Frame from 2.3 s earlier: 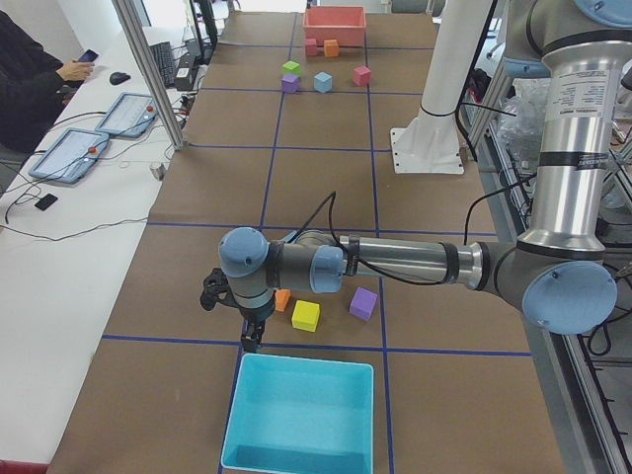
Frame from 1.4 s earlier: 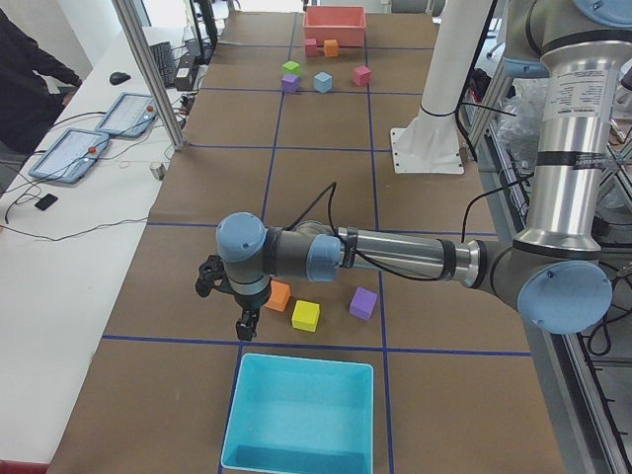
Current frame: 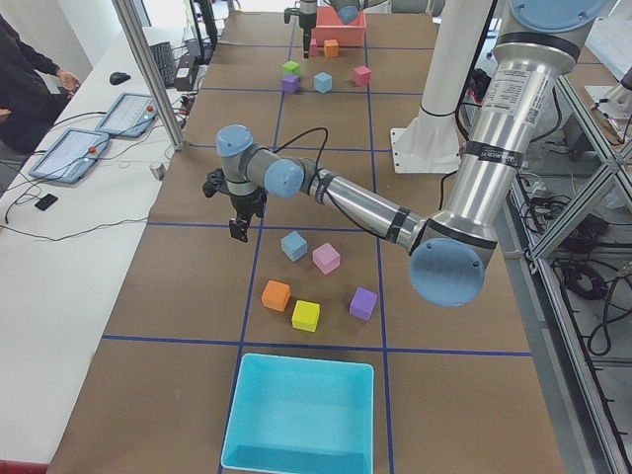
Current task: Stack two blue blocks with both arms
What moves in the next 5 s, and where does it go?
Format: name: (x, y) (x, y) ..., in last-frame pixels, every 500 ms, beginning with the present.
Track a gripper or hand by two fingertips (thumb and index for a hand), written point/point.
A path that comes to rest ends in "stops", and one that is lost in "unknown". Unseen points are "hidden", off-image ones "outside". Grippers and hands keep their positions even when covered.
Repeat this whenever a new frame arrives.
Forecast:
hand on the left: (10, 111)/(7, 117) outside outside outside outside (47, 51)/(54, 57) (76, 64)/(84, 70) (107, 71)/(118, 74) (117, 73)/(129, 77) stops
robot's right gripper: (307, 57)/(307, 48) (317, 80)/(314, 70) (322, 83)/(314, 74) (322, 81)/(311, 73) (319, 77)/(307, 69) (319, 77)/(308, 68) (322, 79)/(311, 70) (325, 81)/(314, 72) (327, 82)/(317, 74) stops

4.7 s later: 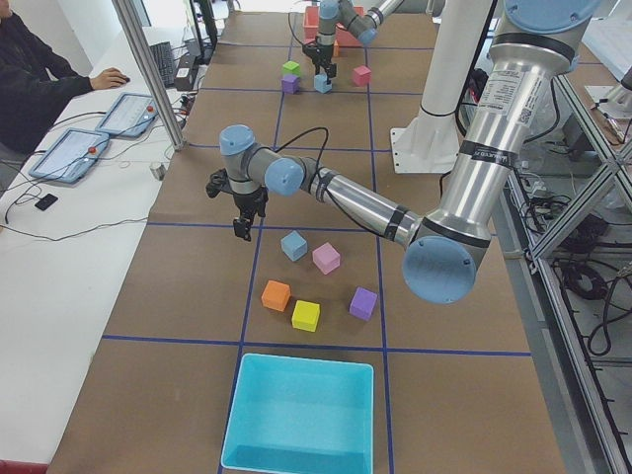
light blue block: (323, 82) (323, 82) (323, 82) (324, 83) (323, 83) (320, 82) (317, 82) (317, 84) (319, 88) (319, 92) (318, 96)
robot's left gripper: (248, 239)/(261, 218) (249, 240)/(263, 219) (252, 240)/(265, 218) (256, 238)/(269, 217) (263, 241)/(277, 220) (263, 244)/(279, 225) (267, 242)/(283, 225) (278, 250)/(294, 232) (287, 243)/(302, 224) (290, 246)/(304, 226) (289, 251)/(303, 231)
robot's right gripper: (329, 84)/(318, 75) (330, 86)/(320, 78) (330, 87)/(320, 80) (329, 88)/(322, 82) (326, 84)/(319, 79) (321, 81)/(315, 75) (317, 85)/(314, 78) (319, 91)/(317, 84) (320, 94)/(319, 87) (321, 96)/(319, 89) (318, 101)/(318, 94)

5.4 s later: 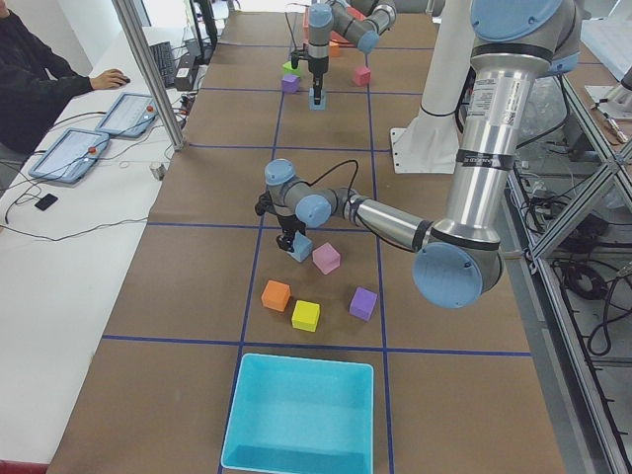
light blue block: (317, 99) (320, 109) (323, 118) (325, 127) hidden hidden hidden (321, 145) stops
light blue block: (299, 247) (297, 242) (294, 233) (288, 212) (287, 191) (286, 180) (286, 172) (286, 165) (290, 151) (298, 140) (305, 134)
robot's left gripper: (290, 251)/(303, 234) (290, 248)/(299, 237) (286, 231)/(293, 220) (280, 203)/(285, 192) (281, 188)/(284, 177) (281, 186)/(283, 175) (281, 182)/(283, 170) (280, 172)/(281, 161) (288, 155)/(287, 144) (297, 142)/(296, 132) (303, 135)/(302, 126)
robot's right gripper: (317, 105)/(318, 97) (319, 113)/(321, 105) (324, 126)/(324, 117) (326, 136)/(326, 127) (324, 142)/(324, 133) (322, 146)/(322, 137) (322, 146)/(323, 133) (319, 135)/(320, 122) (307, 105)/(308, 94) (298, 79)/(298, 69) (297, 74)/(296, 64)

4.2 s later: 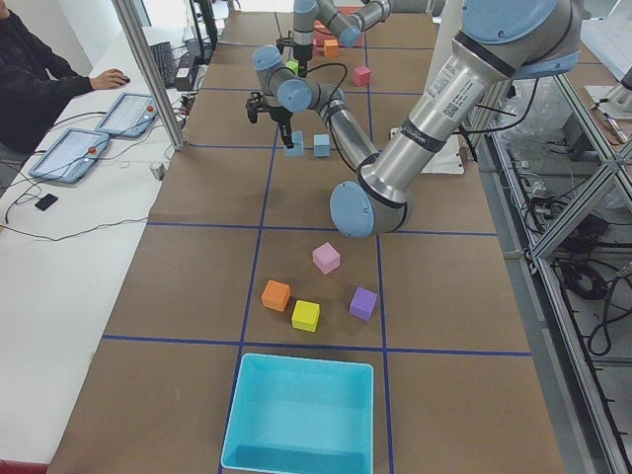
light blue block: (293, 143) (301, 138) (309, 132) (313, 131) (316, 131) stops
hand on the left: (118, 75)/(129, 80) (118, 75)/(130, 80) (118, 75)/(130, 79) (118, 75)/(130, 79) (118, 74)/(129, 79) (118, 74)/(128, 79) (117, 74)/(127, 79) (117, 73)/(126, 79) (112, 71)/(122, 77) (95, 74)/(102, 81) (74, 79)/(79, 86)
robot's left gripper: (291, 147)/(290, 137) (301, 139)/(300, 130) (305, 134)/(304, 125) (313, 135)/(312, 126) (317, 136)/(316, 127) (317, 136)/(316, 126) (314, 136)/(313, 121) (306, 133)/(306, 116) (281, 148)/(285, 129) (246, 177)/(257, 156) (209, 237)/(227, 212)
robot's right gripper: (302, 90)/(302, 80) (297, 75)/(296, 65) (297, 74)/(296, 64) (297, 74)/(296, 64) (297, 74)/(296, 64) (297, 75)/(296, 64) (297, 75)/(296, 65) (297, 74)/(296, 64) (293, 67)/(291, 57) (282, 47)/(282, 37) (284, 26)/(285, 16)

